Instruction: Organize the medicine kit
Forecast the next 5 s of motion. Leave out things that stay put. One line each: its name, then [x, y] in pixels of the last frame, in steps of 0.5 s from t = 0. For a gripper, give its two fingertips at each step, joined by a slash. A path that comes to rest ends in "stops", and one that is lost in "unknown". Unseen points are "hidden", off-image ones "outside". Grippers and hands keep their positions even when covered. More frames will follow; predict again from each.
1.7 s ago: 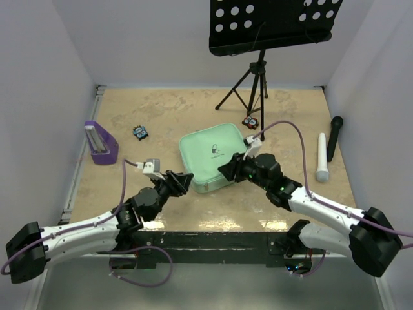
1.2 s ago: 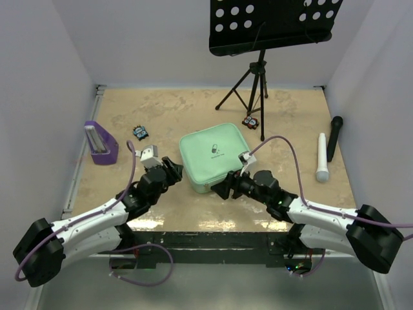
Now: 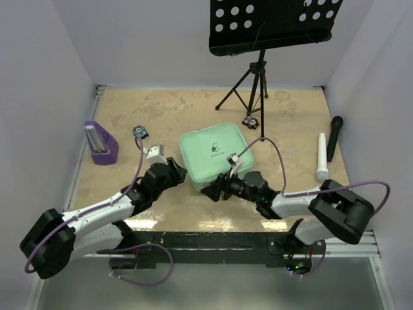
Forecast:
robot's left gripper: [177, 172]/[185, 170] [179, 176]/[186, 174] [179, 177]/[186, 175] [177, 170]/[184, 168] [190, 185]/[198, 187] [195, 179]/[201, 182] [197, 182]/[202, 185] [198, 187]/[203, 189] stops
robot's right gripper: [201, 190]/[209, 184] [194, 190]/[203, 185] [189, 195]/[197, 189] [199, 163]/[207, 160] [203, 164]/[204, 164] [200, 164]/[200, 164] stops

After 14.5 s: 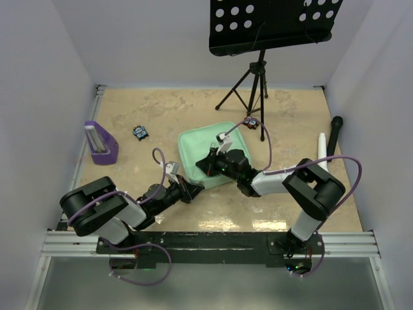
mint green zippered medicine case: [214, 154] [214, 155] [213, 156] [213, 156] [214, 155] [214, 155] [212, 154] [209, 154] [207, 153] [203, 154] [201, 154]
robot's left gripper: [204, 185]/[204, 185] [200, 185]/[200, 185] [194, 186]/[194, 186] [192, 184]/[192, 184] [193, 182]/[193, 182] [192, 183]/[192, 183] [192, 184]/[192, 184] [193, 187]/[193, 187] [195, 188]/[195, 188] [197, 190]/[197, 190] [199, 192]/[199, 192]
robot's right gripper: [197, 165]/[197, 165] [197, 165]/[197, 165] [196, 165]/[196, 165] [203, 170]/[211, 169] [217, 181]/[229, 183] [218, 176]/[228, 181] [224, 173]/[227, 175] [227, 168]/[232, 171] [224, 165]/[233, 170] [225, 161]/[225, 161] [232, 158]/[232, 158]

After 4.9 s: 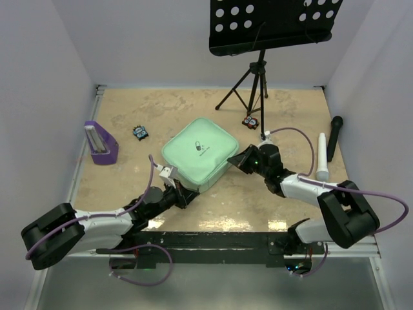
robot's right gripper: [230, 159]/[230, 159] [235, 155]/[235, 155] [229, 153]/[238, 156] [215, 171]/[220, 171] [204, 189]/[211, 186] [197, 189]/[205, 188] [193, 188]/[200, 188] stops

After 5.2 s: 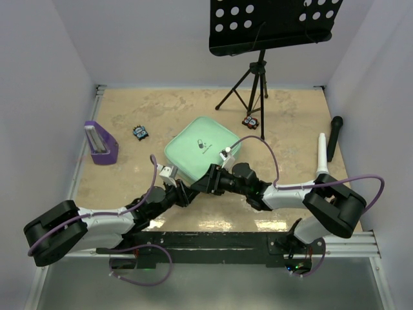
mint green zippered medicine case: [203, 153] [203, 152] [203, 152] [203, 152] [203, 152] [201, 152] [191, 152] [187, 154] [188, 155] [190, 155] [197, 153]
robot's left gripper: [196, 189]/[199, 190] [196, 187]/[199, 188] [199, 187]/[200, 187] [199, 187]/[199, 187] [199, 187]/[199, 187] [201, 188]/[201, 188] [204, 186]/[204, 186] [204, 186]/[204, 186] [199, 185]/[199, 185] [190, 184]/[190, 184] [185, 183]/[185, 183]
robot's right gripper: [190, 186]/[198, 187] [190, 185]/[198, 187] [191, 184]/[198, 186] [191, 184]/[198, 186] [195, 182]/[202, 184] [205, 175]/[213, 179] [210, 173]/[210, 173] [211, 173]/[212, 173] [214, 172]/[214, 172] [220, 168]/[220, 168] [230, 162]/[230, 162]

